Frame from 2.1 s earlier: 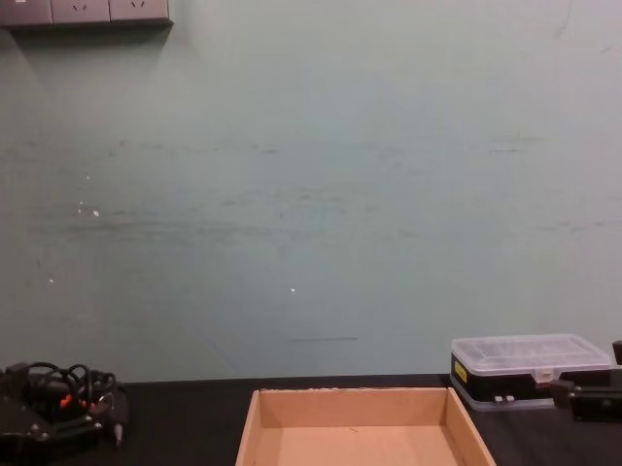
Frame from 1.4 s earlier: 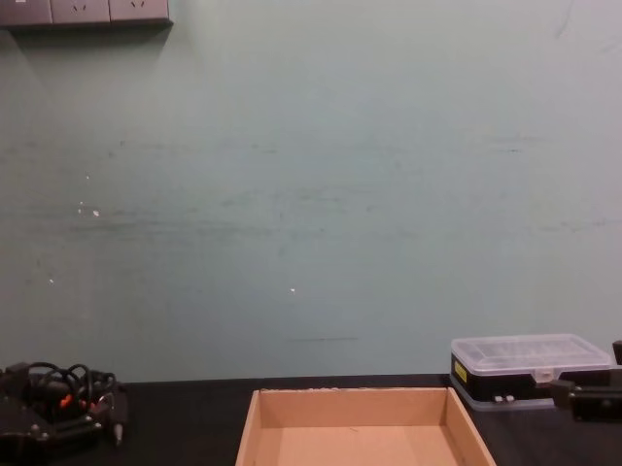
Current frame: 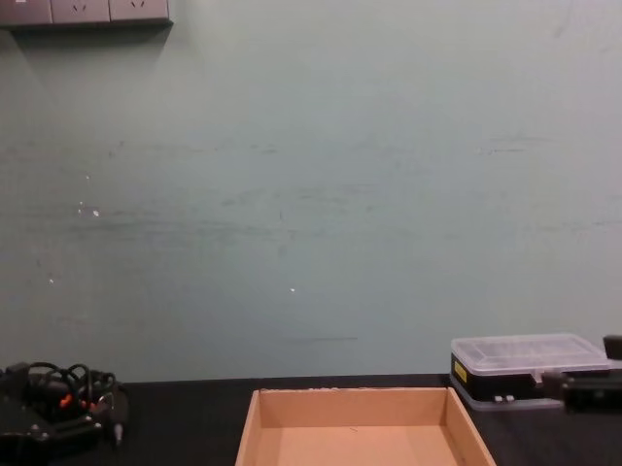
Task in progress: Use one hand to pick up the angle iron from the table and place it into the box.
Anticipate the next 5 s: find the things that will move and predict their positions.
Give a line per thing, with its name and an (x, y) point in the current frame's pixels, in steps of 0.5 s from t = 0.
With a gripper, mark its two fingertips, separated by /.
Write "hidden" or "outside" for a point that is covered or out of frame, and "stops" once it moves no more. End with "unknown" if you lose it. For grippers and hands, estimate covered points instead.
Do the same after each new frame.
robot's right gripper: (548, 384)/(606, 346) (523, 305)/(576, 269) (498, 292)/(523, 246) (526, 411)/(517, 344) outside outside outside outside outside outside outside

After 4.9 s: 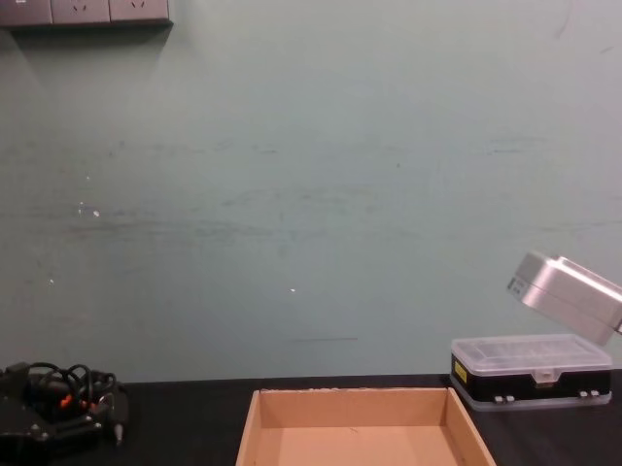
silver angle bracket: hidden hidden (440, 387) (424, 341) (417, 379) (410, 412) (397, 433) (393, 438) stops
robot's right gripper: outside outside (412, 342)/(427, 318) (398, 325)/(421, 308) (389, 372)/(412, 355) (384, 403)/(407, 386) (373, 406)/(400, 388) (368, 402)/(416, 371) (384, 340)/(436, 305) (375, 343)/(431, 300) (340, 453)/(401, 394)

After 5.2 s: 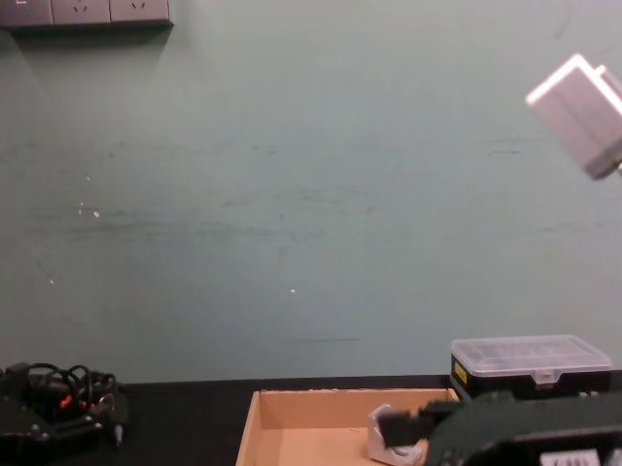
silver angle bracket: hidden hidden hidden hidden hidden hidden hidden hidden (307, 459) (366, 448) (425, 436)
robot's right gripper: outside/(382, 434) outside outside outside outside outside outside outside (263, 431)/(294, 399) (371, 377)/(397, 352) (429, 425)/(454, 401)

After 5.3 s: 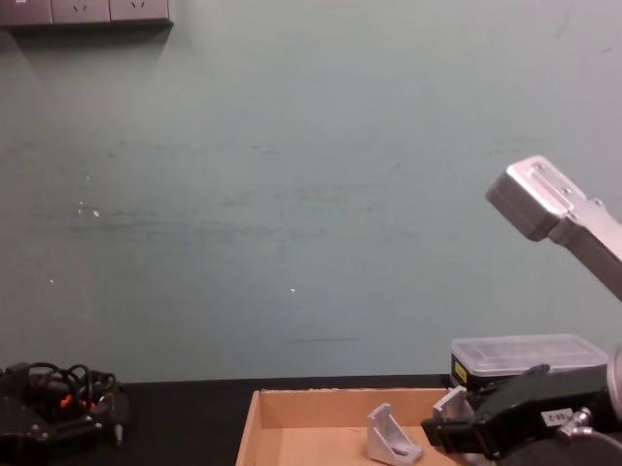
silver angle bracket: (460, 429) (443, 441) hidden (415, 463) stops
robot's right gripper: (432, 432)/(456, 409) (416, 446)/(439, 424) (410, 458)/(443, 428) (403, 457)/(457, 409) (410, 379)/(465, 332) (434, 345)/(477, 291) outside/(482, 408) outside outside outside outside

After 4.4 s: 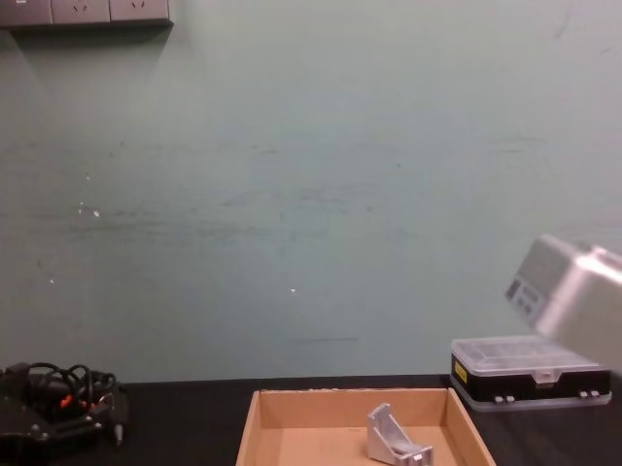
silver angle bracket: hidden hidden hidden hidden hidden hidden hidden (338, 367) (340, 347) (323, 390) (307, 434)
robot's right gripper: outside outside outside outside outside outside outside (340, 350)/(358, 317) (340, 353)/(362, 327) (326, 420)/(348, 394) (300, 435)/(322, 409)

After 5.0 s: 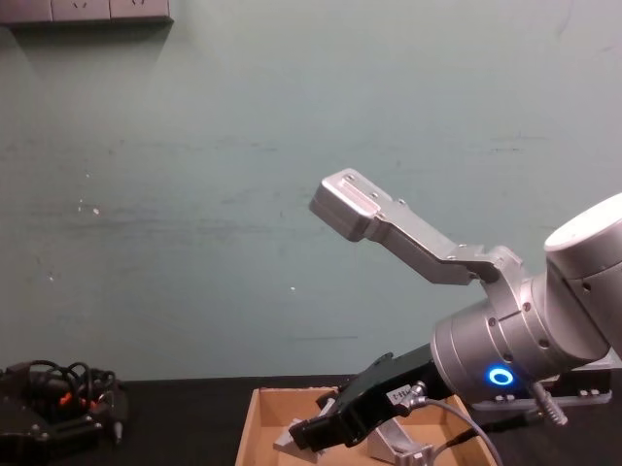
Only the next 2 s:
silver angle bracket: (306, 435) (321, 453) (328, 462) stops
robot's right gripper: (300, 436)/(322, 410) (297, 459)/(330, 421) (296, 432)/(352, 381) (414, 368)/(481, 323) (531, 405)/(603, 362)

